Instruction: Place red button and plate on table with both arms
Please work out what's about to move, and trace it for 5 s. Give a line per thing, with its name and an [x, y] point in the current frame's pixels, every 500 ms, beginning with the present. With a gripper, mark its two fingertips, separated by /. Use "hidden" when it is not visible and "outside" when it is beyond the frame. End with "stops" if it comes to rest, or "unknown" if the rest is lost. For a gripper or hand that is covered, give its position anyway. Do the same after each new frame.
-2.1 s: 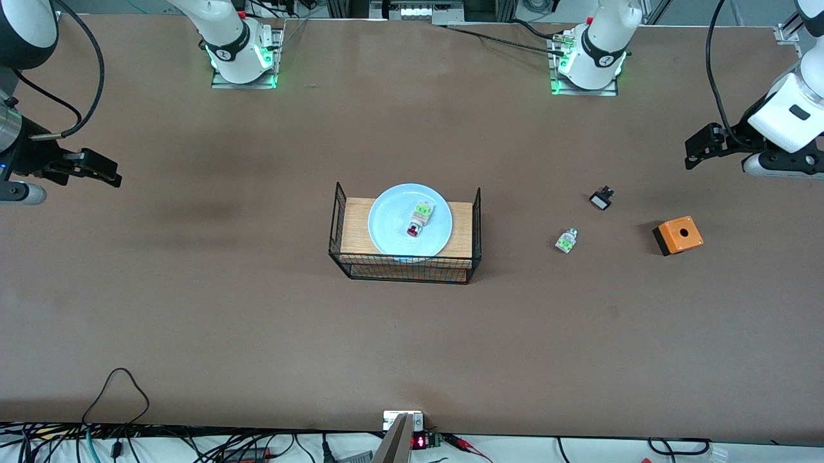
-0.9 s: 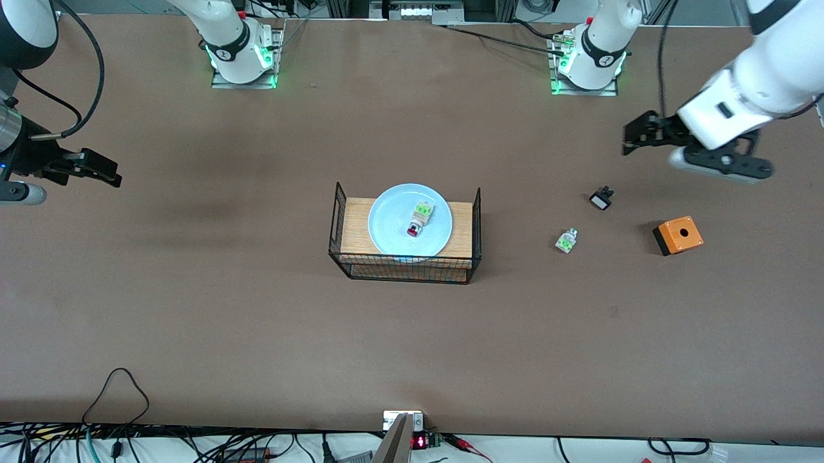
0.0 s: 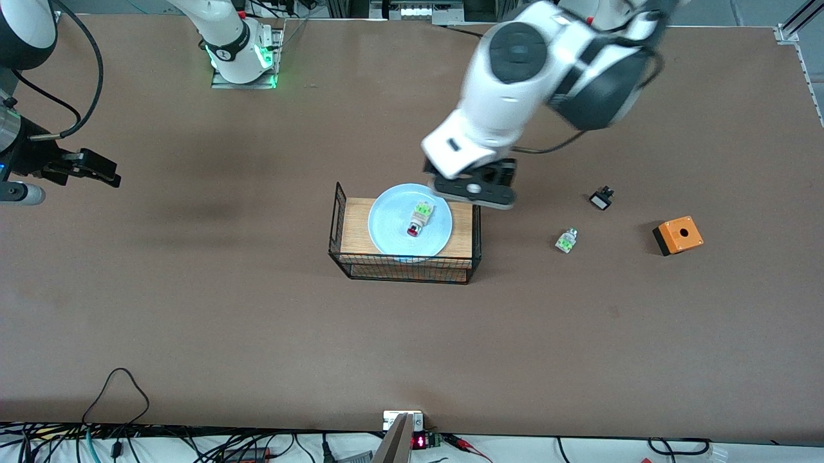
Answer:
red push button with green-white body: [420, 219] [420, 219] [420, 219] [416, 219] [424, 214] [531, 193] hidden [643, 252] [637, 271] [630, 273] [630, 273]
robot's left gripper: [441, 180]/[486, 188] [392, 186]/[432, 195] [397, 208]/[431, 217] [406, 213]/[422, 218] [414, 209]/[431, 213] [514, 186]/[535, 186] [624, 220]/[645, 223] [642, 254]/[659, 259] [630, 269]/[645, 275] [620, 268]/[641, 276] [628, 244]/[666, 261]
robot's right gripper: [68, 181]/[116, 183] [65, 181]/[114, 183] [65, 181]/[114, 183] [66, 181]/[114, 183] [66, 181]/[115, 183] [68, 182]/[117, 184] [77, 188]/[124, 190] [174, 173]/[216, 181] [298, 148]/[338, 163] [360, 158]/[389, 183] [361, 189]/[386, 215]

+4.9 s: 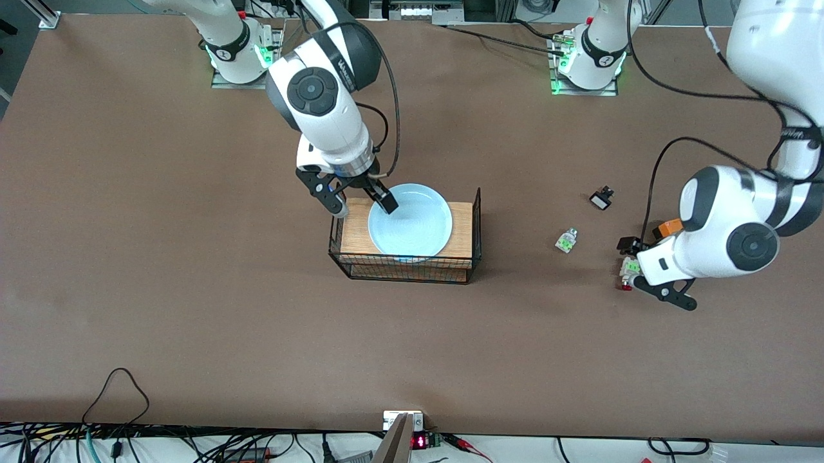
light blue plate: [411, 223] [411, 223] [411, 223] [411, 223] [411, 223] [415, 223] [415, 220] [412, 215] [362, 200] [273, 188] [212, 196]
robot's left gripper: [623, 252]/[659, 267] [655, 214]/[701, 232] [660, 184]/[711, 194] [665, 178]/[715, 185] stops
robot's right gripper: [362, 182]/[388, 208] [358, 195]/[383, 221] [360, 195]/[386, 220] [368, 191]/[393, 214] [372, 196]/[392, 214] [376, 201]/[388, 212] [385, 204]/[386, 205] [382, 194]/[383, 195] [341, 168]/[342, 169] [226, 168]/[227, 168] [155, 185]/[157, 186]

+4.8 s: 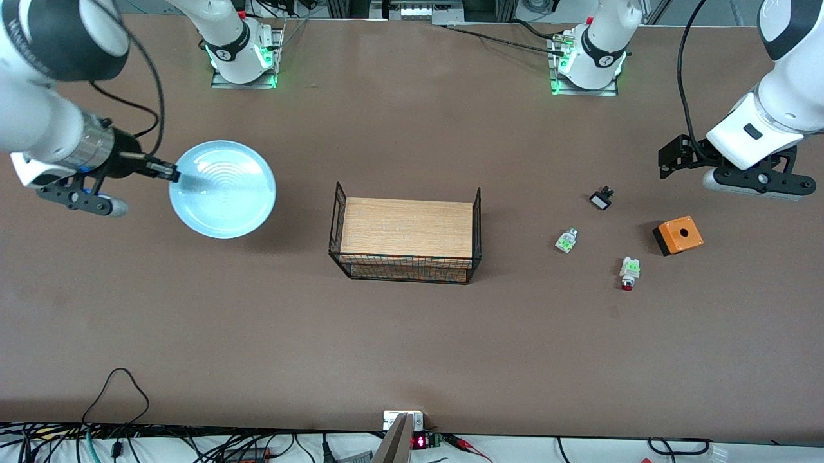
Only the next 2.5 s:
light blue plate: [223, 189] [201, 205] [220, 212] stops
robot's right gripper: [174, 177]/[176, 177] [157, 203]/[158, 203] [182, 211]/[183, 211] [171, 209]/[190, 208] [162, 205]/[200, 209] [103, 188]/[150, 195]

